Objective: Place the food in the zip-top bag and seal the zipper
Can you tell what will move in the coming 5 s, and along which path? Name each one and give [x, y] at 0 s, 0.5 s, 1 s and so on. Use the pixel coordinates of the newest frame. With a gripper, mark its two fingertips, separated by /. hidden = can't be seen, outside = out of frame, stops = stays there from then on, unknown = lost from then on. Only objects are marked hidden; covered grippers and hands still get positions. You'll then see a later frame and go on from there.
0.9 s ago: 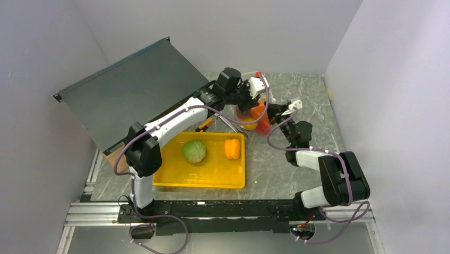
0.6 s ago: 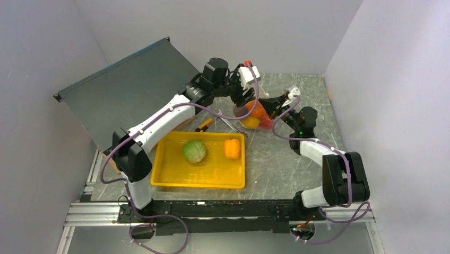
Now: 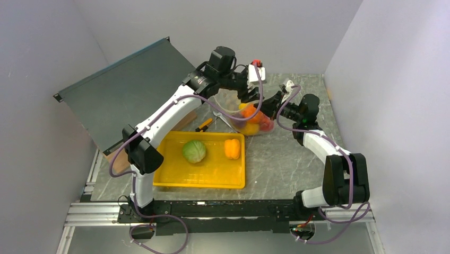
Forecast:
clear zip-top bag of toy food: [249, 116] [250, 117] [250, 117] [252, 118] [254, 118] [255, 117] [255, 117] [259, 116] [264, 115] [270, 113] [277, 112]
robot's left gripper: [264, 84]/[264, 98] [263, 97]/[263, 105] [263, 100]/[263, 101] [262, 99]/[262, 99] [257, 99]/[257, 99] [253, 97]/[253, 97] [255, 96]/[255, 97] [259, 92]/[259, 92] [258, 94]/[258, 94] [245, 98]/[245, 98] [236, 105]/[236, 105]
robot's right gripper: [254, 104]/[254, 104] [254, 106]/[254, 106] [254, 106]/[254, 106] [260, 104]/[260, 104] [265, 105]/[269, 100] [254, 102]/[260, 92] [257, 98]/[257, 98] [262, 95]/[262, 94] [272, 94]/[272, 94] [286, 92]/[286, 92] [294, 97]/[294, 97]

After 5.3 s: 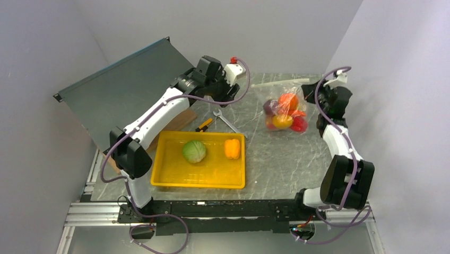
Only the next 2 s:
clear zip-top bag of toy food: [283, 107] [307, 93] [287, 93] [280, 94] [277, 95]
robot's left gripper: [226, 92]/[234, 101] [215, 104]/[225, 120] [169, 121]/[185, 135] [132, 130]/[152, 140] [108, 133]/[129, 141]
robot's right gripper: [303, 85]/[303, 85] [302, 68]/[302, 68] [249, 104]/[253, 102] [244, 99]/[263, 94] [272, 109]/[295, 103]

